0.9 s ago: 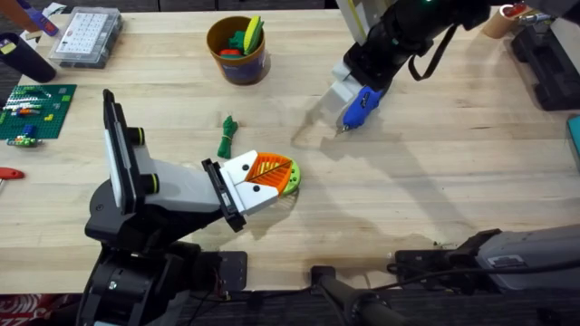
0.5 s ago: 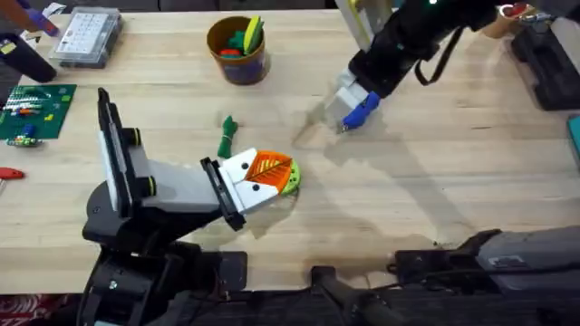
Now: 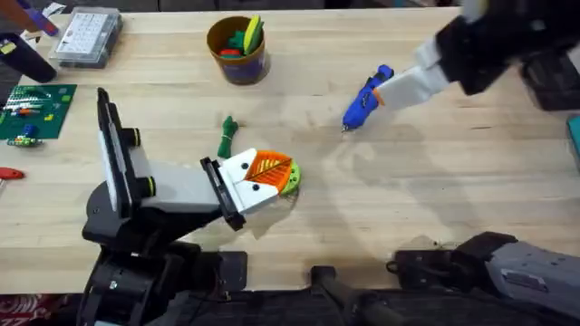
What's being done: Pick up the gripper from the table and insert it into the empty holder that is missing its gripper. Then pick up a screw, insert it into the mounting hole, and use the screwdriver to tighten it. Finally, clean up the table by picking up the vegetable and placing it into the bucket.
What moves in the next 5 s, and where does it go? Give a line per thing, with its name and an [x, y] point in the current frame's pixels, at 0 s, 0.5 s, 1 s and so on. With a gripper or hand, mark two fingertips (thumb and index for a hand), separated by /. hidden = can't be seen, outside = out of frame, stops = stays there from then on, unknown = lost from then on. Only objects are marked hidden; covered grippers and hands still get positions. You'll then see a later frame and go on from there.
green bundled cord: [227, 137] [227, 137] [227, 137] [227, 137] [227, 137] [227, 137] [226, 137] [223, 126] [219, 72] [224, 22] [231, 30]
left gripper: [291, 158]/[292, 160] [279, 139]/[300, 169] [253, 126]/[290, 159] [192, 118]/[246, 129] [186, 120]/[240, 125] [195, 133]/[247, 136] [209, 141]/[242, 143] [219, 128]/[228, 130] [215, 70]/[224, 72] [218, 19]/[230, 21] [215, 23]/[241, 27]
right gripper: [373, 91]/[420, 72] [389, 111]/[438, 87] [399, 122]/[448, 93] [398, 114]/[447, 86] [396, 111]/[444, 84] [393, 112]/[441, 85] stops

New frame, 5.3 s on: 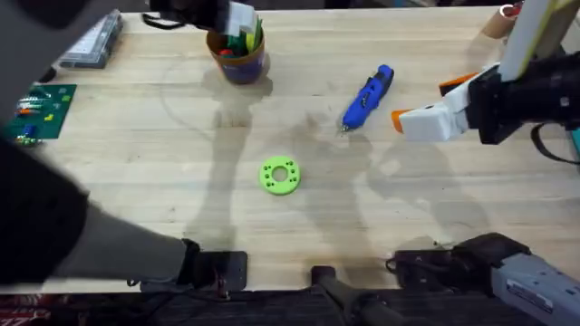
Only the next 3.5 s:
blue electric screwdriver: [368, 98] [368, 98] [368, 98] [368, 98] [368, 98] [368, 96] [374, 112] [401, 184]
left gripper: [213, 25]/[248, 30] [186, 47]/[233, 54] [193, 96]/[241, 104] [193, 95]/[241, 103] [193, 96]/[242, 104] [181, 97]/[234, 102] [165, 97]/[222, 98] [160, 96]/[217, 97]
right gripper: [391, 112]/[440, 86] [391, 112]/[440, 86] [391, 112]/[440, 86] [391, 112]/[440, 86] [391, 112]/[439, 86] [395, 112]/[444, 88] [403, 111]/[453, 91] [409, 110]/[459, 94]
human hand: outside outside outside outside outside outside [355, 127]/[383, 106] [391, 206]/[420, 184]

